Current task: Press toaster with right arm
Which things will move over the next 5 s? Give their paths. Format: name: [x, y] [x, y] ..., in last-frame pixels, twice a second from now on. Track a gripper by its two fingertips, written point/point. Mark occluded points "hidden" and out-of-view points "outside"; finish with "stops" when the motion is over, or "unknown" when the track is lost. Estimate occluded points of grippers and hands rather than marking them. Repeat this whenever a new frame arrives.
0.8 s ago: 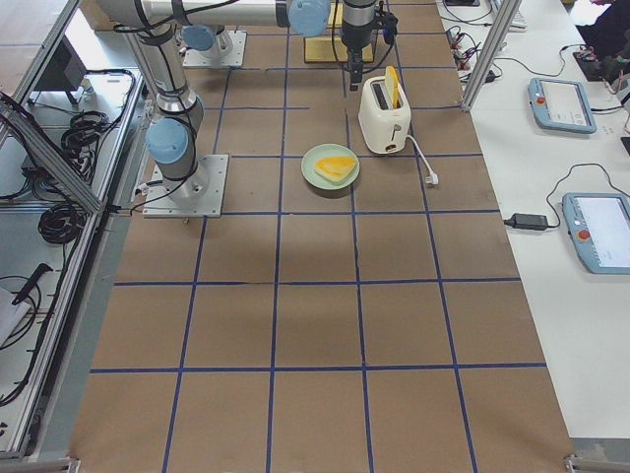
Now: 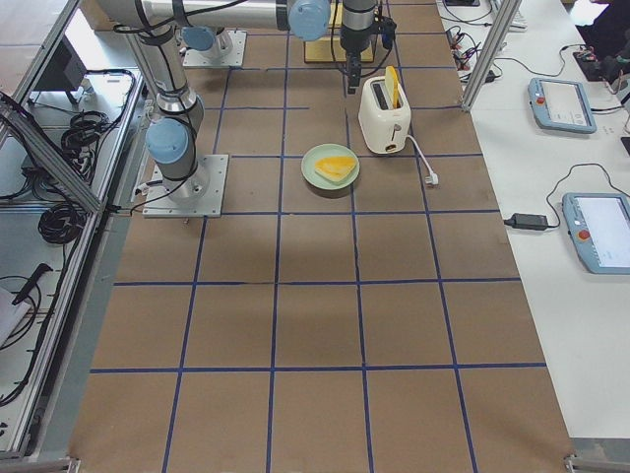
black robot gripper: [351, 95]/[351, 93] [371, 103]/[370, 101] [386, 110]/[385, 108] [391, 116]/[390, 114] [397, 121]/[395, 120] [399, 126]/[397, 125] [398, 129]/[396, 128] [397, 132]/[395, 131] [397, 136]/[395, 135] [397, 140]/[395, 139] [397, 142]/[395, 141]

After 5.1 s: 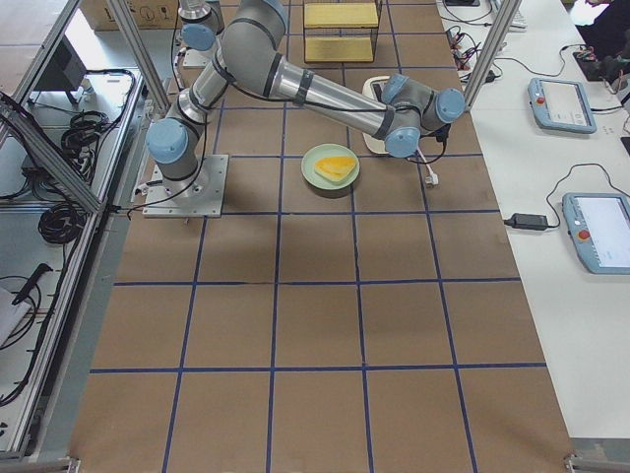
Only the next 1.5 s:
black robot gripper: [397, 142]/[395, 141] [400, 130]/[398, 129] [403, 118]/[401, 117] [405, 105]/[403, 104]

